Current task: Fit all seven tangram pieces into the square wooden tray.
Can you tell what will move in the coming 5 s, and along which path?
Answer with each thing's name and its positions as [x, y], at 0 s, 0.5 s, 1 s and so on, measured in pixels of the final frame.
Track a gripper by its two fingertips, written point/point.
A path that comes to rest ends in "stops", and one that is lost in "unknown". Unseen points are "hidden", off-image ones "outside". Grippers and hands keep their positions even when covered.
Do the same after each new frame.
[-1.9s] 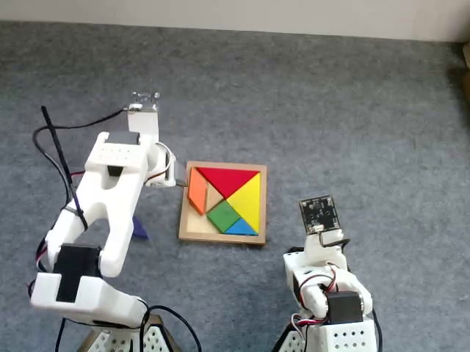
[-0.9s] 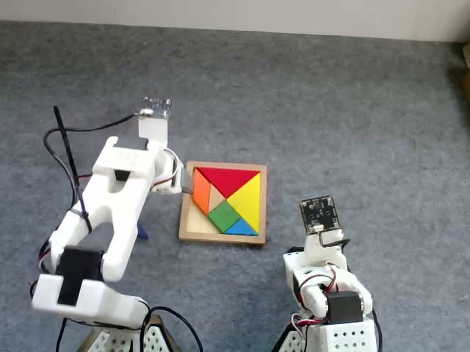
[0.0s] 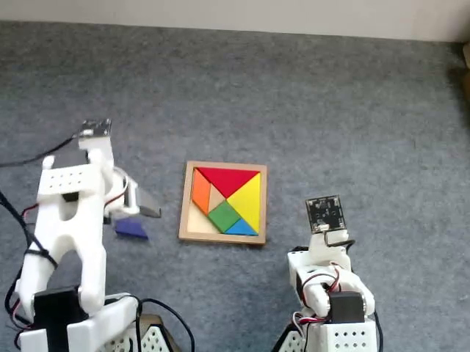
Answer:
purple triangle piece: [131, 227] [131, 227] [131, 227] [137, 224] [144, 221] [168, 221] [205, 224] [203, 227] stops
left gripper: [117, 219]/[160, 216] [110, 231]/[157, 227] [110, 235]/[151, 232] [121, 227]/[155, 225] [132, 218]/[159, 218] [158, 215]/[181, 217] [192, 216]/[215, 221] [192, 216]/[234, 222] [182, 207]/[219, 210] [186, 217]/[219, 221] [187, 218]/[219, 222]

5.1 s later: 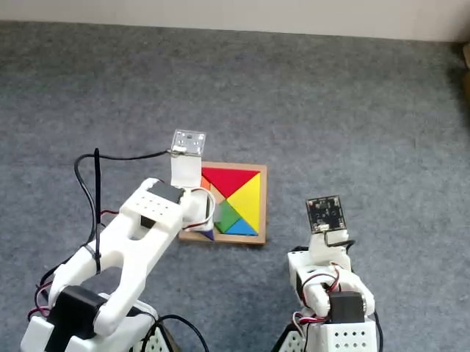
purple triangle piece: [203, 227] [195, 241] [192, 246] [192, 246] [192, 246] [197, 252] [198, 309] [198, 308] [198, 308] [198, 308] [201, 303]
orange parallelogram piece: [201, 192] [201, 192] [208, 183] [208, 183] [208, 183] [208, 183] [208, 183] hidden hidden [208, 183] [208, 183]
left gripper: [187, 218]/[220, 222] [189, 227]/[205, 224] [198, 217]/[213, 210] [192, 227]/[214, 226] [187, 238]/[215, 243] [185, 244]/[209, 246] [189, 241]/[203, 242] [182, 230]/[196, 244] [183, 241]/[201, 266] [185, 255]/[206, 286] [185, 256]/[203, 280]

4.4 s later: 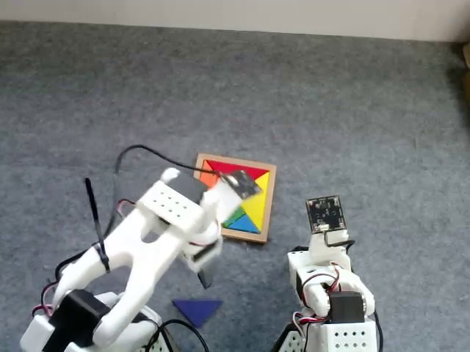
purple triangle piece: [198, 309] [200, 304] [203, 298] [205, 294] [206, 294] [206, 294] [206, 292] [206, 294] [206, 294] [206, 294] [202, 291]
left gripper: [185, 255]/[206, 287] [185, 256]/[203, 281] [185, 256]/[201, 275] [185, 258]/[198, 271] [183, 265]/[197, 279] [182, 273]/[195, 287] [181, 271]/[195, 286] [180, 259]/[192, 272] [182, 282]/[197, 298] [184, 286]/[205, 312] [186, 284]/[207, 311]

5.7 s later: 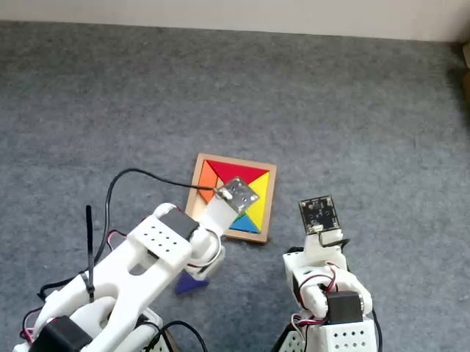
purple triangle piece: [189, 280] [188, 280] [187, 281] [186, 281] [186, 282] hidden hidden hidden [202, 251] [212, 253] [222, 255]
orange parallelogram piece: [208, 183] [208, 183] [208, 183] [208, 183] [208, 183] [209, 181] [212, 171] stops
square wooden tray with tangram pieces: [231, 197] [231, 197] [231, 197] [231, 197] [231, 197] [231, 196] [233, 188] stops
left gripper: [185, 263]/[202, 278] [184, 266]/[203, 282] [182, 269]/[205, 286] [181, 271]/[205, 291] [181, 274]/[203, 296] [181, 269]/[193, 283] [187, 258]/[200, 272] [194, 248]/[211, 261] [193, 243]/[220, 254] [199, 239]/[228, 251] [204, 235]/[226, 247]

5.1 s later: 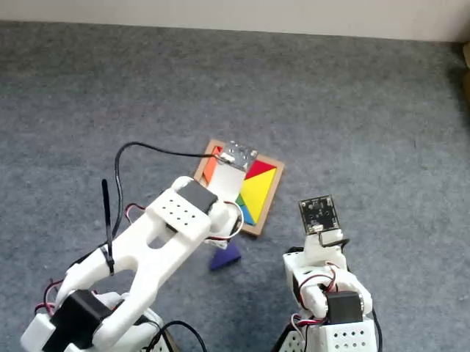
purple triangle piece: [224, 256] [224, 256] [220, 259] [204, 265] [202, 267] hidden hidden hidden [191, 265] hidden hidden
left gripper: [205, 234]/[225, 246] [204, 235]/[230, 249] [219, 243]/[241, 255] [216, 239]/[233, 249] [200, 245]/[217, 257] [191, 252]/[208, 266] [184, 260]/[202, 275] [185, 261]/[206, 278] [187, 263]/[211, 280] [193, 256]/[211, 270] [188, 242]/[208, 255]

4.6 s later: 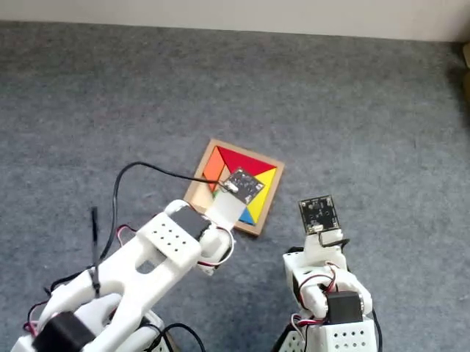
purple triangle piece: hidden hidden [189, 232] [186, 232] [182, 232] [182, 232] [182, 232] [194, 230] [210, 227] [206, 224] [201, 220]
orange parallelogram piece: [214, 169] [214, 169] [214, 169] [214, 169] [214, 169] [214, 169] [214, 169] [215, 167] [216, 164] [219, 160] [222, 156]
square wooden tray with tangram pieces: [234, 186] [234, 186] [234, 186] [234, 186] [234, 186] [234, 186] [234, 186] [234, 185] [236, 184] [238, 181] [240, 178]
left gripper: [194, 254]/[211, 268] [187, 239]/[208, 251] [179, 223]/[205, 234] [176, 216]/[199, 226] [173, 213]/[191, 223] [165, 214]/[179, 233] [166, 220]/[180, 248] [175, 222]/[187, 250] [189, 220]/[197, 243] [193, 213]/[206, 238] [198, 207]/[215, 234]

